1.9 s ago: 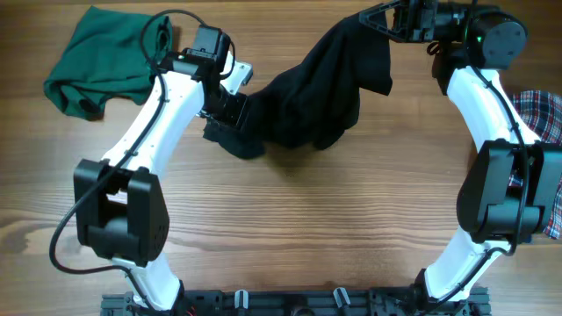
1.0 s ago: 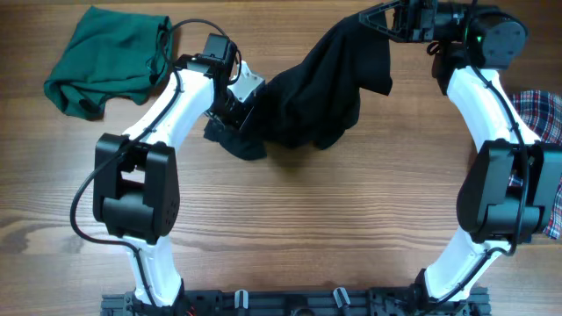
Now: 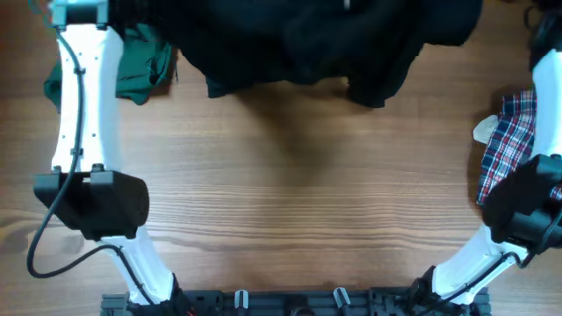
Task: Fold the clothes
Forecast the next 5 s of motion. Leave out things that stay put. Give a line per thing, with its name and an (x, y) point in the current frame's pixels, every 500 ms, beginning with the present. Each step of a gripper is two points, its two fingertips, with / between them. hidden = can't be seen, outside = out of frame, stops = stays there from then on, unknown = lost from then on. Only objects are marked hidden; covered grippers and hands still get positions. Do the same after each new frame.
black T-shirt: (312, 31) (318, 22) (325, 14) (330, 9) (335, 17) (341, 40) (347, 88) (347, 122) (292, 146) (200, 162) (205, 161)
robot's left gripper: (168, 2)/(168, 2) outside outside outside outside outside (193, 41)/(193, 41) (193, 84)/(194, 84) (179, 109)/(179, 109) (157, 88)/(157, 88) (162, 81)/(162, 81)
robot's right gripper: outside outside outside outside outside outside (514, 30)/(514, 30) (534, 67)/(535, 67) (536, 100)/(536, 100) (523, 83)/(523, 83) (378, 92)/(395, 88)

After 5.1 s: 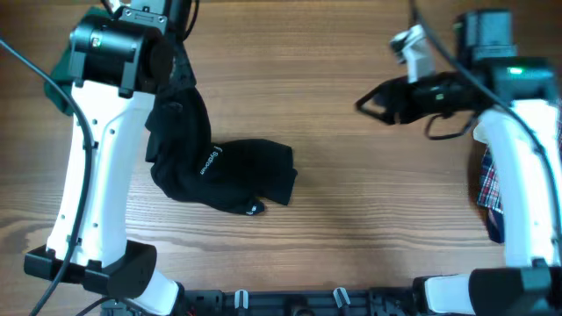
black T-shirt: (206, 161) (206, 161) (206, 161) (206, 161) (224, 147) (246, 131) (268, 148) (309, 154) (328, 145) (321, 133) (313, 122)
robot's left gripper: (156, 81)/(156, 81) (152, 82)/(152, 82) (152, 82)/(152, 82) (152, 82)/(152, 82) (152, 83)/(152, 83) (153, 79)/(153, 79) (126, 118)/(126, 118) (142, 115)/(142, 115) (143, 115)/(143, 115) (150, 129)/(150, 129) (187, 108)/(187, 108)
robot's right gripper: (356, 107)/(371, 101) (289, 170)/(303, 157) (285, 173)/(300, 160) (274, 180)/(288, 166) (276, 172)/(277, 172) (322, 117)/(323, 117) (399, 123)/(400, 123) (492, 128)/(493, 128) (546, 140)/(547, 140) (526, 142)/(526, 143) (470, 98)/(470, 98)

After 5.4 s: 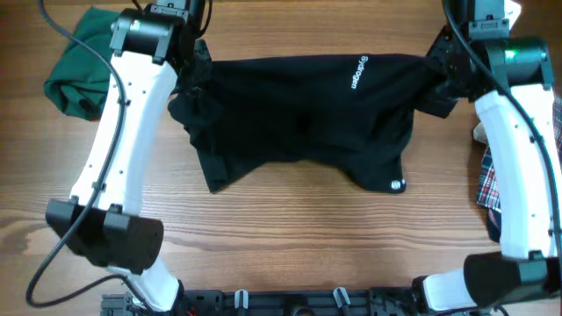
black T-shirt: (307, 112) (314, 114) (314, 114) (317, 117) (319, 120) (321, 124) (321, 132) (317, 133) stops
robot's left gripper: (186, 79)/(186, 79) (199, 63)/(212, 61) (208, 88)/(211, 88) (226, 128)/(226, 128) (231, 148)/(231, 148) (229, 176)/(229, 176) (239, 180)/(239, 180) (211, 126)/(224, 125) (209, 112)/(226, 113) (210, 108)/(227, 111) (212, 105)/(226, 107)
robot's right gripper: (458, 56)/(458, 56) (432, 50)/(433, 50) (408, 72)/(428, 76) (368, 132)/(369, 132) (372, 150)/(372, 150) (375, 167)/(375, 167) (390, 165)/(391, 165) (356, 134)/(389, 144) (343, 137)/(374, 149) (345, 141)/(378, 156) (353, 143)/(357, 145)

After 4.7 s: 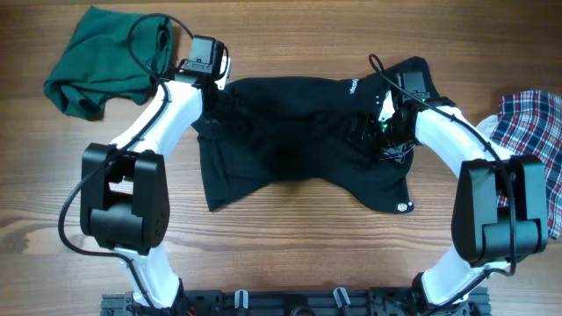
black T-shirt: (316, 133) (315, 133) (311, 131) (306, 128) (308, 126) (314, 120) stops
robot's left gripper: (210, 105)/(227, 108) (219, 106)/(220, 106) (219, 106)/(220, 106) (218, 106)/(221, 106) (218, 105)/(221, 106) (220, 106)/(221, 106) (256, 114)/(257, 115) (262, 110)/(262, 110) (263, 113)/(263, 113) (256, 94)/(256, 94) (246, 73)/(246, 73)
robot's right gripper: (345, 138)/(376, 153) (353, 144)/(354, 144) (355, 120)/(355, 120) (357, 119)/(358, 119) (351, 98)/(351, 98) (375, 33)/(375, 33) (382, 38)/(383, 39) (378, 71)/(405, 85) (336, 119)/(361, 125) (338, 135)/(364, 141) (343, 148)/(364, 156)

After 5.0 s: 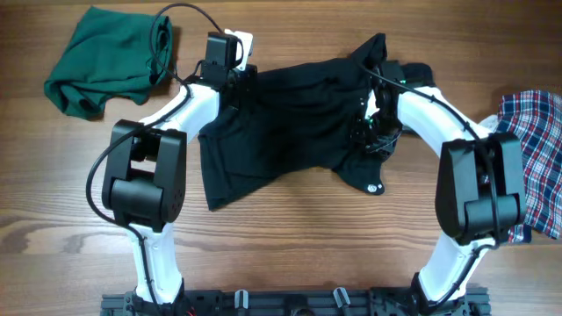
black T-shirt: (313, 120) (319, 125) (348, 136) (351, 137) (351, 137) (351, 137) (351, 137) (351, 137) (343, 131) (336, 128) (334, 128)
robot's left gripper: (246, 72)/(247, 72) (242, 75)/(242, 75) (241, 78)/(241, 78) (290, 119)/(290, 119) (275, 137)/(275, 137) (282, 142)/(282, 142) (283, 140)/(283, 140) (274, 133)/(274, 133) (228, 105)/(228, 105) (182, 74)/(182, 74) (261, 132)/(261, 132)
robot's right gripper: (343, 150)/(364, 157) (351, 168)/(365, 176) (412, 166)/(424, 183) (408, 157)/(434, 183) (407, 157)/(434, 182) stops

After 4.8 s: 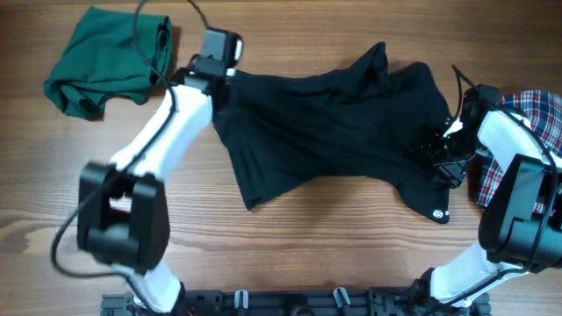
robot's left gripper: (225, 84)/(225, 84) (265, 158)/(265, 158) (259, 183)/(259, 183) (255, 208)/(255, 208) (256, 210)/(256, 210) (263, 201)/(263, 201) (264, 200)/(264, 200) (264, 201)/(264, 201) stops
robot's right gripper: (406, 154)/(434, 180) (405, 153)/(433, 179) (405, 153)/(433, 179) (415, 124)/(445, 151) (400, 71)/(428, 91) (364, 73)/(367, 74) (364, 84)/(364, 84) (359, 74)/(359, 74) (373, 56)/(374, 56) (371, 47)/(372, 47) (389, 46)/(389, 46)

